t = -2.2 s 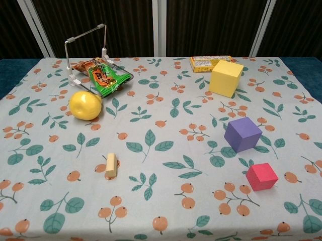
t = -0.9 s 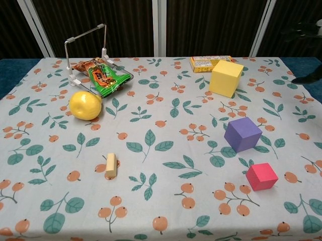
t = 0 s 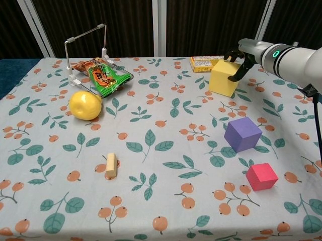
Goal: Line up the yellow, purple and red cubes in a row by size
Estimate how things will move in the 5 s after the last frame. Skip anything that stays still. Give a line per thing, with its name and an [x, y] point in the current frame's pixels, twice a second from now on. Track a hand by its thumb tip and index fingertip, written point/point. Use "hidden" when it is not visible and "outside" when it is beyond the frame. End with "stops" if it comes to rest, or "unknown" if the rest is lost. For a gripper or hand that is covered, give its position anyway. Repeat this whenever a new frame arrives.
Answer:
large yellow cube: [225, 78] [214, 75] [199, 95] [200, 105] stops
medium purple cube: [242, 134] [242, 134] [242, 134] [242, 134] [242, 134] [243, 133] [246, 126] [247, 109] [233, 106] [226, 106] [222, 106]
five-fingered robot hand: [229, 78]/[231, 61] [219, 74]/[211, 59] [207, 95]/[192, 79] [220, 118]/[199, 79] [254, 118]/[226, 73] [259, 140]/[232, 110] [259, 133]/[245, 111] [256, 117]/[249, 95] [241, 114]/[234, 93] [234, 113]/[227, 93] [229, 113]/[221, 93]

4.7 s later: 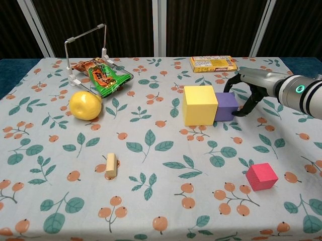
medium purple cube: [225, 106] [220, 106] stops
small red cube: [262, 177] [262, 177] [262, 177] [262, 177] [262, 177] [262, 174] [277, 124] [259, 100] [241, 102] [235, 106] [233, 107]
five-fingered robot hand: [233, 113]/[225, 93] [226, 112]/[218, 93] [247, 108]/[235, 78] [273, 133]/[247, 96] [290, 188]/[260, 148] [274, 183]/[258, 159] [284, 132]/[274, 113] [265, 107]/[258, 91] [246, 107]/[240, 93] [240, 111]/[234, 96] [236, 114]/[229, 97]

